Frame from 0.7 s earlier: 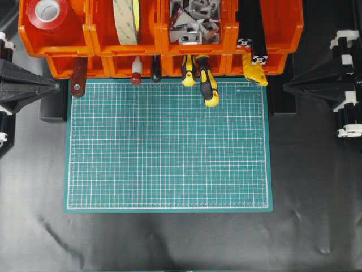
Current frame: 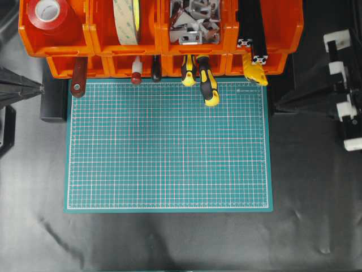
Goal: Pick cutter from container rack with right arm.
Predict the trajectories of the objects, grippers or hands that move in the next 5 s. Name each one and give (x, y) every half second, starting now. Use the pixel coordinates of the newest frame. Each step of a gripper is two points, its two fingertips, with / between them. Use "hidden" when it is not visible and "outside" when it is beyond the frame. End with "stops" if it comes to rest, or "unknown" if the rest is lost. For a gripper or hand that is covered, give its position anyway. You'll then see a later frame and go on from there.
yellow utility cutter: (251, 59) (251, 59) (251, 59) (251, 59) (251, 59) (251, 59) (250, 59) (249, 64) (254, 87) (232, 148) (187, 182)
robot's left gripper: (46, 86)/(46, 91) (46, 87)/(46, 91) (46, 87)/(46, 92) (46, 87)/(46, 92) (47, 88)/(46, 92) (48, 91)/(47, 95) (48, 92)/(47, 96) (48, 92)/(47, 97) (48, 92)/(47, 97) (43, 92)/(43, 96) (37, 91)/(36, 96)
robot's right gripper: (287, 108)/(285, 100) (258, 122)/(256, 114) (266, 117)/(267, 110) (263, 134)/(269, 92) (252, 115)/(259, 78) (246, 105)/(252, 68) (245, 98)/(249, 76) (243, 99)/(246, 81) (251, 118)/(256, 101) (246, 193)/(248, 174) (190, 237)/(184, 222)

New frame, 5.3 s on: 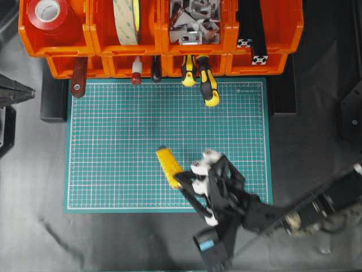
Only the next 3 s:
yellow utility cutter: (171, 169) (156, 143) (157, 144) (163, 146) (170, 148) stops
robot's right gripper: (180, 207)/(173, 193) (164, 175)/(157, 162) (166, 176)/(158, 163) (170, 180)/(162, 168) (183, 195)/(168, 163) (186, 203)/(177, 165) (208, 188)/(203, 141)

